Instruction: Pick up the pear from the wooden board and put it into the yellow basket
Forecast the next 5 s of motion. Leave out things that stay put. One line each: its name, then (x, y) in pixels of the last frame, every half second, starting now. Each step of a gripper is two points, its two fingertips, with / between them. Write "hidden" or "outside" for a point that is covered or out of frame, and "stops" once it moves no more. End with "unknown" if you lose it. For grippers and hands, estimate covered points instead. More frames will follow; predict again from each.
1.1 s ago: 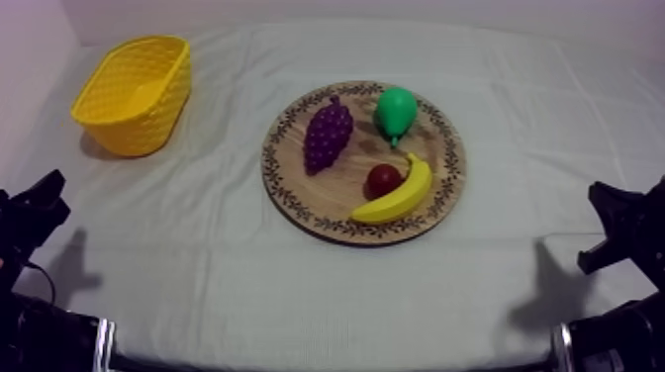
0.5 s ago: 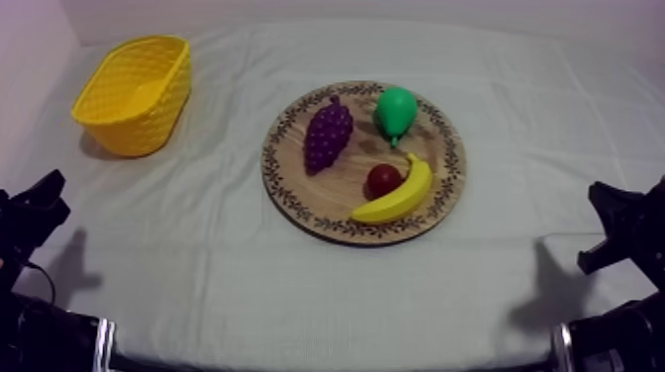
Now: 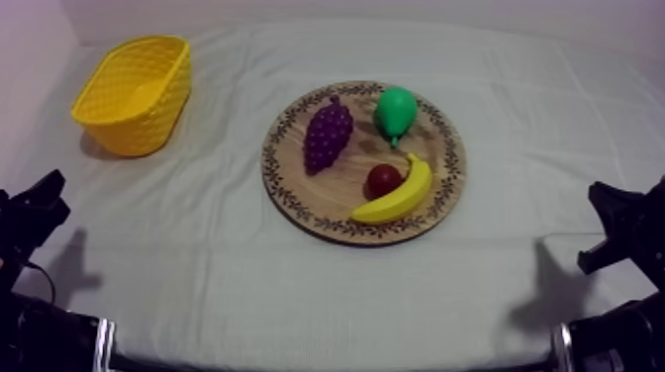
robot's left gripper: (62, 179)/(62, 179) (60, 178)/(60, 178) (32, 113)/(32, 113) outside outside (292, 14)/(378, 24) (340, 36)/(416, 45) (362, 74)/(426, 87) (367, 97)/(425, 112) (363, 101)/(416, 117) (376, 113)/(414, 126)

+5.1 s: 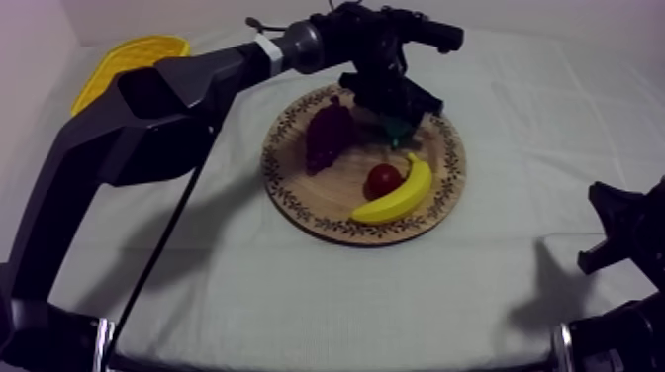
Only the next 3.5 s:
green toy pear: (396, 112) (331, 24) (187, 28) (140, 72) (156, 91) (162, 86) stops
robot's left gripper: (377, 110)/(414, 124) (316, 33)/(360, 42) outside (86, 47)/(137, 41) (75, 49)/(111, 41) (34, 90)/(35, 90) (63, 180)/(63, 180) (65, 177)/(65, 177)

